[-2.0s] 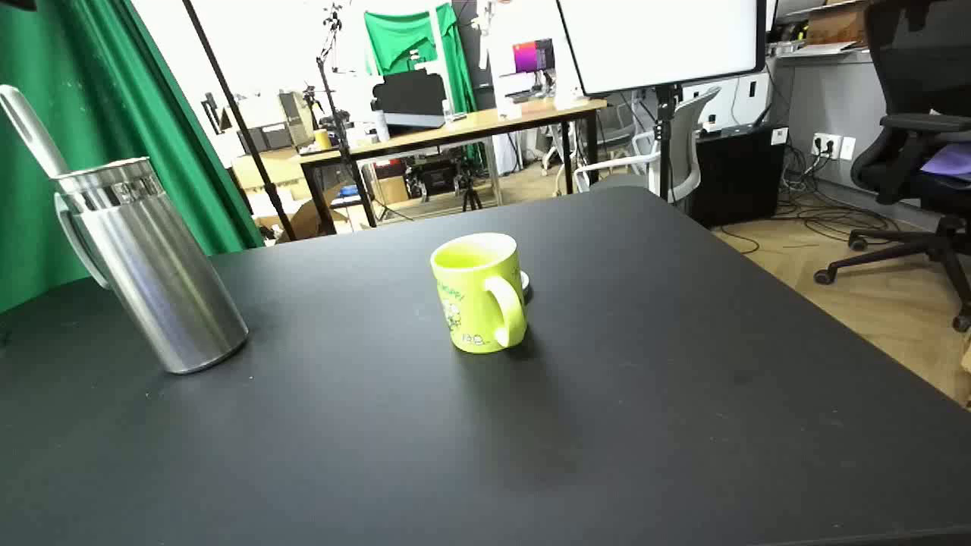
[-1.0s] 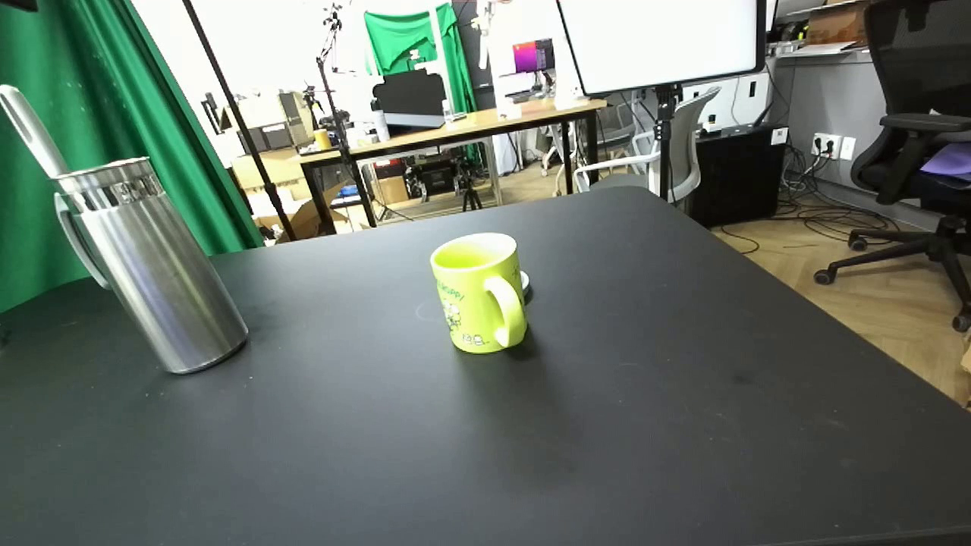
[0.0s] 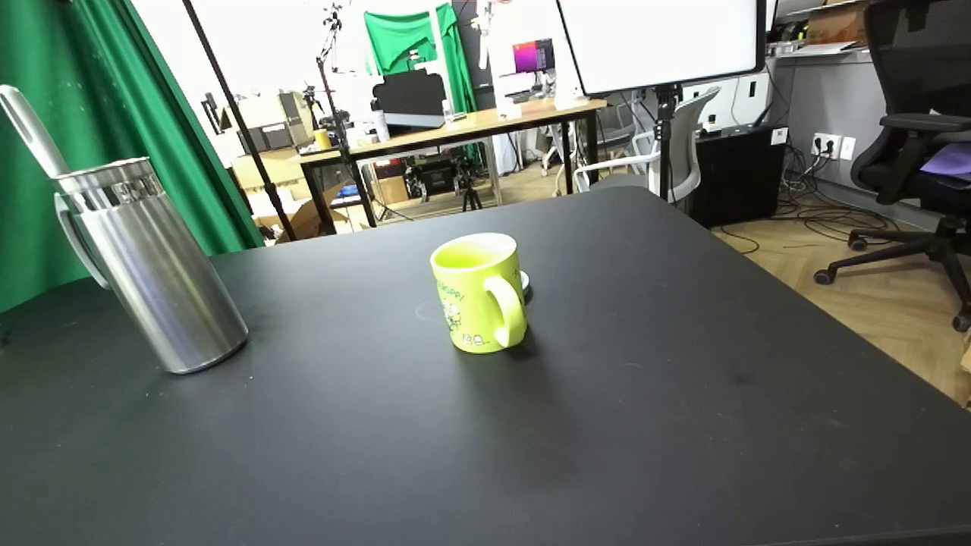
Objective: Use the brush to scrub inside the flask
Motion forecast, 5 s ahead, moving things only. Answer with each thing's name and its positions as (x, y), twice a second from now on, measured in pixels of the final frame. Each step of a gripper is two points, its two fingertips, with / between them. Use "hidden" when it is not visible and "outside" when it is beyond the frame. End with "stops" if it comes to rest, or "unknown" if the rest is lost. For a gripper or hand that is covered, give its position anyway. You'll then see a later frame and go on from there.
white bottle brush: (103, 218) (103, 218) (103, 218) (103, 218) (103, 218) (103, 218) (99, 220) (96, 221) (90, 209) (85, 178) (53, 116)
black robot gripper: outside outside (59, 6)/(0, 11) (66, 23)/(0, 31) (50, 71)/(0, 83) (70, 113)/(0, 128) (57, 124)/(3, 134) (43, 136)/(5, 140) (29, 124)/(11, 127) (20, 81)/(3, 85) outside

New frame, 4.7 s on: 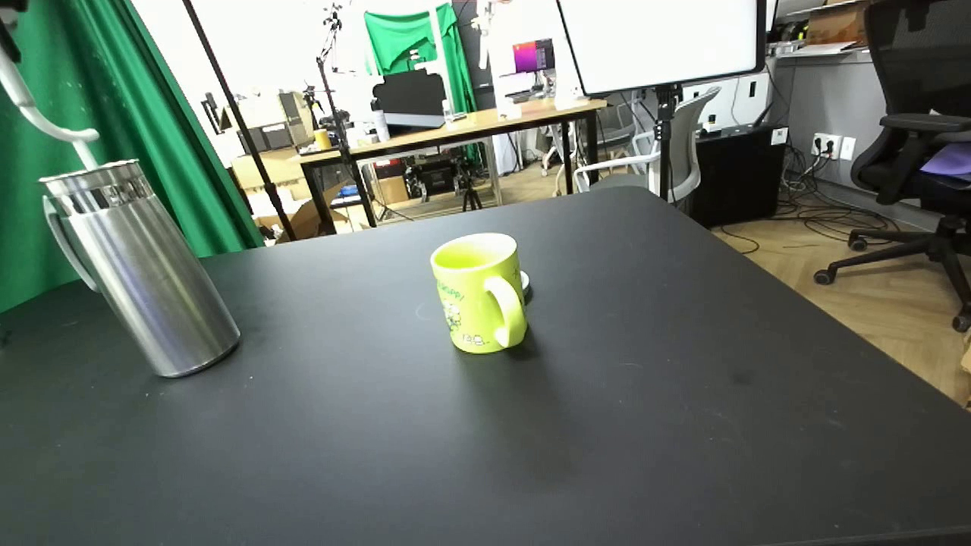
stainless steel flask: (144, 270) (147, 270) (141, 275) (135, 279) (135, 280) (138, 279) (140, 279) (146, 280) (161, 281) (158, 280) (142, 272)
white bottle brush: (82, 164) (28, 74) (54, 124) (85, 184) (50, 127) (24, 69) (79, 169) (75, 153) (39, 65) (71, 151) (86, 174)
black robot gripper: (15, 61)/(0, 65) outside outside (30, 77)/(8, 81) (5, 33)/(0, 38) outside (17, 57)/(2, 62) (36, 91)/(9, 94) outside outside (26, 70)/(1, 75)

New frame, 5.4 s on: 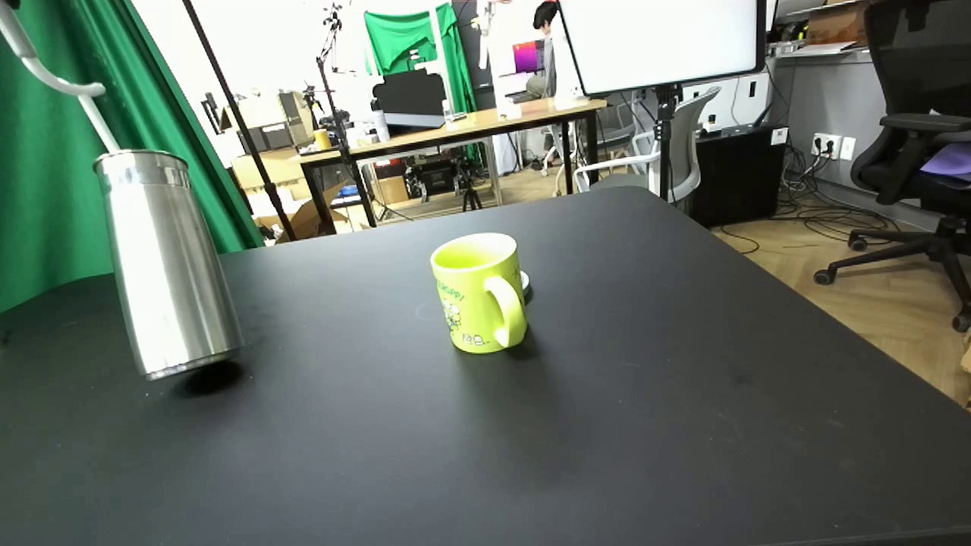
stainless steel flask: (167, 264) (163, 265) (121, 287) (114, 294) (97, 306) (86, 312) stops
white bottle brush: (85, 124) (57, 68) (0, 56) (3, 120) (11, 180) (11, 182) (5, 155) (4, 185) (8, 212) stops

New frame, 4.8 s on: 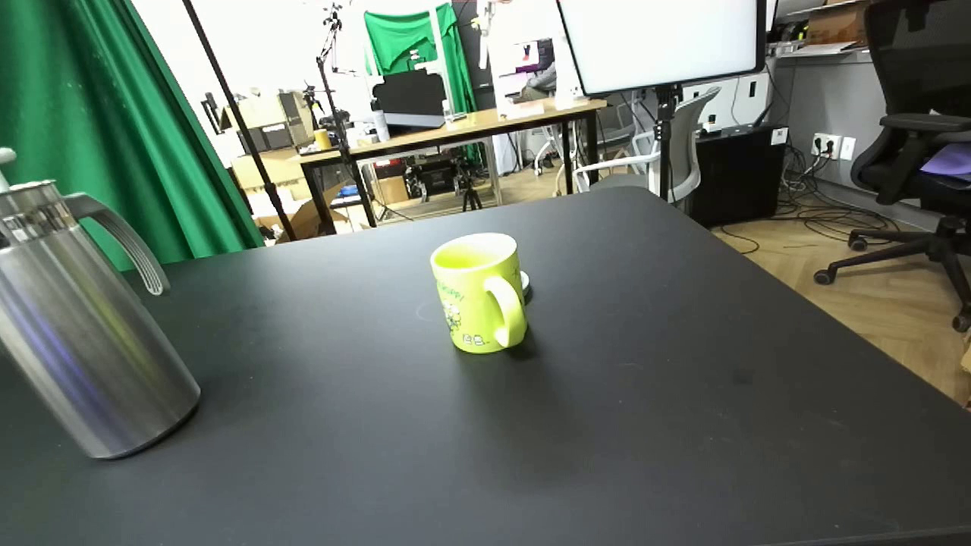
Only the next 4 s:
white bottle brush: (8, 199) (6, 226) (10, 243) (15, 256) (21, 268) (28, 271) (36, 273) (43, 274) (48, 271)
black robot gripper: outside outside outside outside outside outside outside (14, 185)/(0, 188) (31, 147)/(0, 159)

